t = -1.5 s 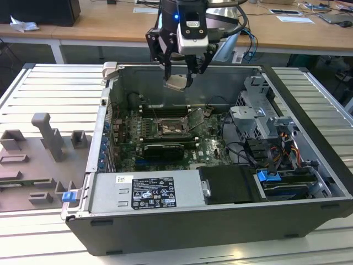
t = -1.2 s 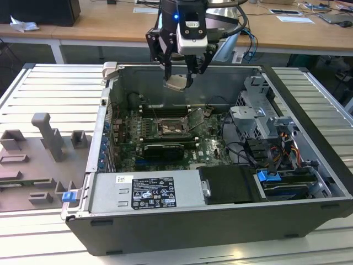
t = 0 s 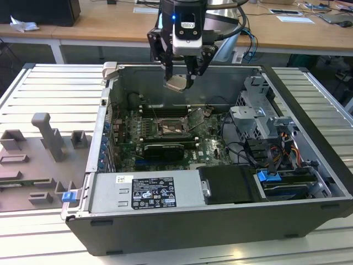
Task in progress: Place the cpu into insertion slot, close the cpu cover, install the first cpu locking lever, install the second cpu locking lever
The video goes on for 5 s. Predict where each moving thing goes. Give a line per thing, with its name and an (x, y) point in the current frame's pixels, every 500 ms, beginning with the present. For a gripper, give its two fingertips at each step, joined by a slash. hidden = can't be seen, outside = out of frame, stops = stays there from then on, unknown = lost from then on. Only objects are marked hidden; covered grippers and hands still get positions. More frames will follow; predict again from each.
square silver CPU: (176, 83) (176, 84) (176, 84) (177, 85) (177, 86) (177, 86) (177, 87) (177, 88) (177, 89) stops
gripper: (188, 96)/(170, 90) (188, 97)/(171, 90) (188, 97)/(171, 90) (188, 98)/(172, 90) (188, 99)/(172, 91) (188, 100)/(173, 91) (188, 102)/(174, 92) (188, 102)/(175, 92) (188, 104)/(175, 94) stops

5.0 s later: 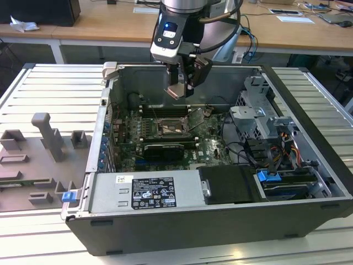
square silver CPU: (176, 91) (176, 91) (176, 91) (176, 91) (176, 92) (177, 93) (177, 94) (177, 96) (177, 98) (177, 100) (176, 103)
gripper: (188, 105)/(175, 95) (188, 106)/(175, 95) (188, 106)/(176, 95) (188, 107)/(176, 95) (187, 107)/(177, 96) (187, 108)/(178, 96) (186, 111)/(179, 98) (186, 112)/(179, 100) (186, 114)/(180, 102) (185, 117)/(180, 104) (184, 120)/(180, 107)

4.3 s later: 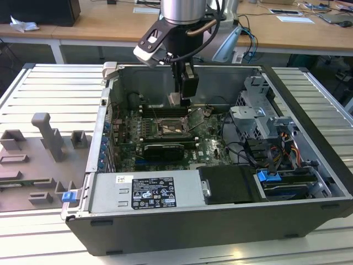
square silver CPU: (177, 99) (177, 102) (176, 105) (176, 108) (175, 109) (175, 113) (174, 116) (173, 119) (173, 120) stops
gripper: (185, 115)/(180, 103) (184, 118)/(180, 106) (183, 121)/(180, 108) (182, 123)/(179, 111) (181, 125)/(178, 113) (180, 128)/(178, 115) (179, 131)/(177, 119) (179, 134)/(176, 122) (178, 135)/(176, 123) stops

